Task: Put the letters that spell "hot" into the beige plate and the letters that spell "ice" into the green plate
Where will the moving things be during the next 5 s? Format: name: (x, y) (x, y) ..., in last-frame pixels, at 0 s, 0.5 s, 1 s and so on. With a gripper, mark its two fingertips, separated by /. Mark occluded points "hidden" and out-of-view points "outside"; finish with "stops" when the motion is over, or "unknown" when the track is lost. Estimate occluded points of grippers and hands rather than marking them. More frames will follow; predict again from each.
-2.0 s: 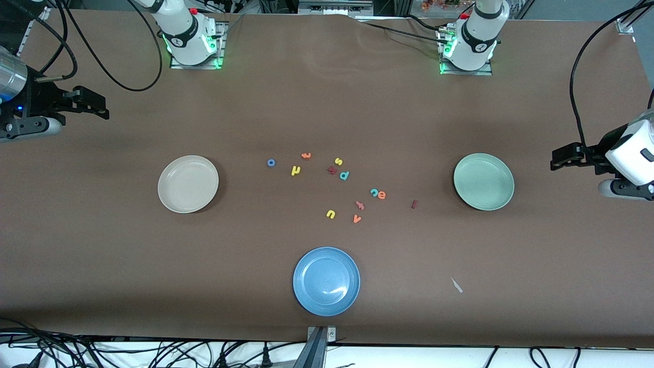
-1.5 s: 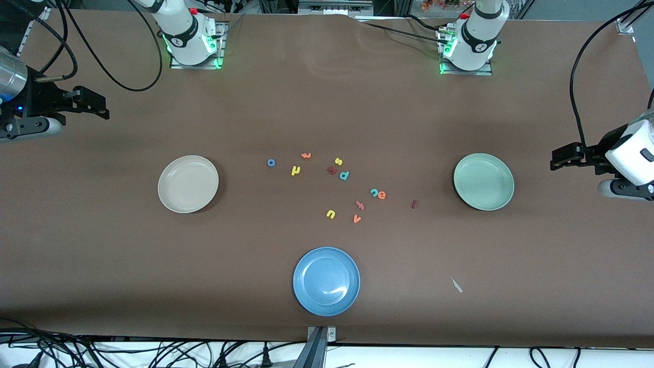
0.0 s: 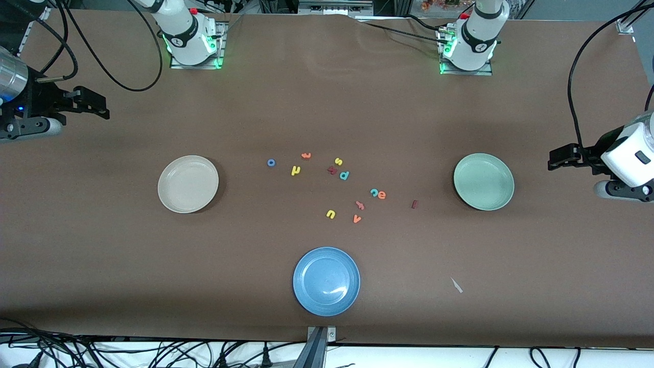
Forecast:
robot's left gripper: (550, 166)/(591, 170) (551, 166)/(591, 170) (551, 166)/(591, 170) (551, 166)/(591, 170) (550, 166)/(591, 170) (547, 165)/(588, 170) (527, 164)/(568, 168) (537, 166)/(577, 168) (535, 166)/(575, 170) (484, 176)/(520, 177) (436, 198)/(466, 196)
robot's right gripper: (68, 121)/(107, 115) (68, 121)/(107, 115) (68, 121)/(107, 115) (68, 121)/(107, 115) (68, 121)/(107, 115) (68, 121)/(107, 115) (68, 121)/(107, 115) (68, 121)/(107, 115) (68, 121)/(107, 115) (75, 123)/(113, 117) (117, 139)/(152, 135)

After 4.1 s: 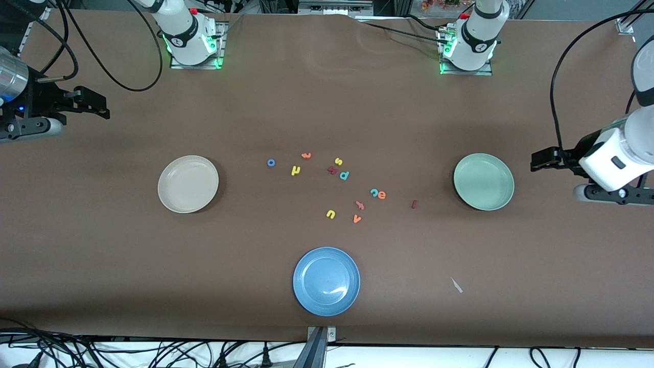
robot's left gripper: (532, 167)/(572, 170) (475, 178)/(511, 179) (431, 200)/(461, 197) (410, 198)/(435, 195) (404, 201)/(424, 199) (403, 203)/(421, 201) (407, 202)/(418, 201) (412, 202)/(414, 202) (464, 178)/(466, 178) (486, 167)/(488, 167) (490, 173)/(492, 173)
robot's right gripper: (68, 121)/(107, 115) (79, 125)/(116, 118) (123, 140)/(158, 136) (187, 153)/(220, 152) (224, 155)/(254, 160) (244, 157)/(271, 161) (248, 160)/(274, 164) (254, 162)/(279, 165) (258, 161)/(281, 163) (261, 161)/(278, 163) (264, 162)/(275, 163)

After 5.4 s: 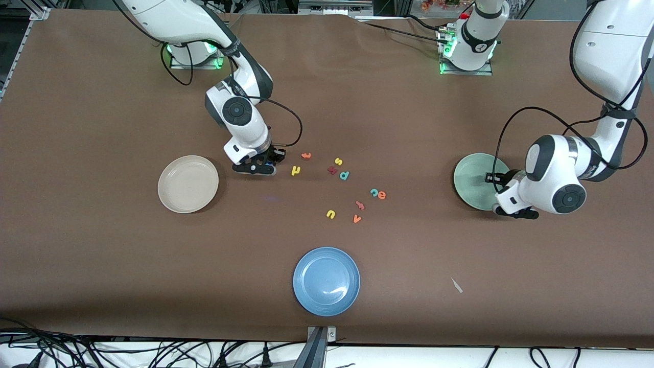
blue letter o: (271, 163) hidden hidden (182, 190) stops
orange letter e: (382, 195) (382, 195) (382, 195) (382, 195) (382, 195) hidden hidden hidden hidden (477, 165) hidden
robot's left gripper: (489, 175)/(501, 177) (480, 181)/(508, 181) (441, 186)/(467, 172) (387, 203)/(403, 182) (381, 207)/(393, 187) (377, 205)/(387, 187) (377, 205)/(385, 191) (380, 202)/(384, 196) (419, 190)/(425, 184) (475, 167)/(483, 165) (466, 167)/(474, 166)
robot's right gripper: (265, 163)/(272, 163) (212, 167)/(221, 166) (176, 175)/(194, 172) (204, 168)/(226, 167) (252, 158)/(274, 163) (274, 164)/(295, 170) (283, 174)/(302, 179) (282, 170)/(302, 176) (283, 168)/(301, 174) (289, 171)/(297, 173) (278, 175)/(285, 177)

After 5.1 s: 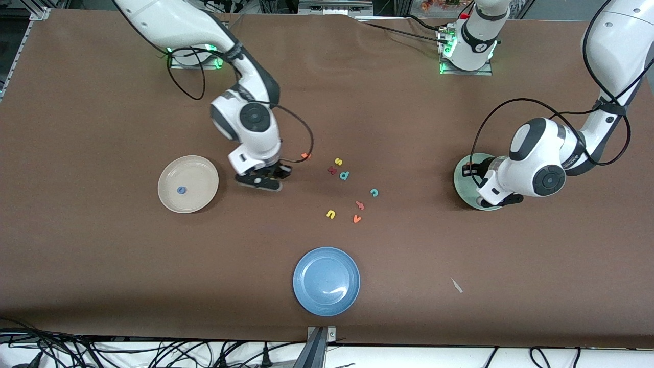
robot's left gripper: (466, 167)/(473, 166) (466, 168)/(482, 166) (448, 172)/(475, 164) (393, 185)/(415, 169) (372, 195)/(388, 177) (369, 194)/(382, 179) (369, 193)/(379, 182) (372, 190)/(375, 187) (393, 191)/(395, 189) (452, 170)/(454, 169) (476, 168)/(478, 167)
robot's right gripper: (269, 178)/(276, 179) (200, 185)/(208, 185) (191, 175)/(205, 172) (205, 164)/(231, 164) (257, 148)/(282, 154) (284, 143)/(307, 151) (291, 147)/(312, 156) (296, 149)/(316, 157) (294, 153)/(312, 160) (298, 154)/(311, 160) (302, 156)/(310, 159)

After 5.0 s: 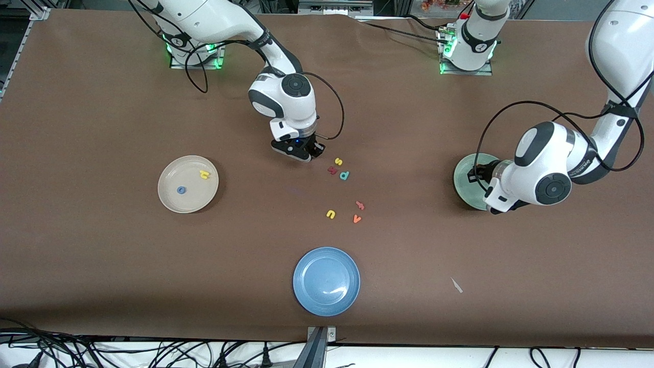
robot's left gripper: (476, 168)/(478, 167) (470, 172)/(489, 166) (477, 178)/(505, 170) (514, 171)/(547, 162) (527, 161)/(565, 154) (528, 163)/(571, 164) (532, 158)/(573, 159) (533, 160)/(573, 163) (521, 156)/(559, 159) (526, 163)/(566, 166) (531, 164)/(571, 167)
robot's right gripper: (302, 156)/(310, 159) (281, 167)/(289, 170) (222, 170)/(233, 171) (171, 165)/(182, 164) (168, 164)/(179, 163) (161, 164)/(182, 161) (150, 160)/(183, 158) (114, 138)/(152, 138) (68, 126)/(107, 126) stops

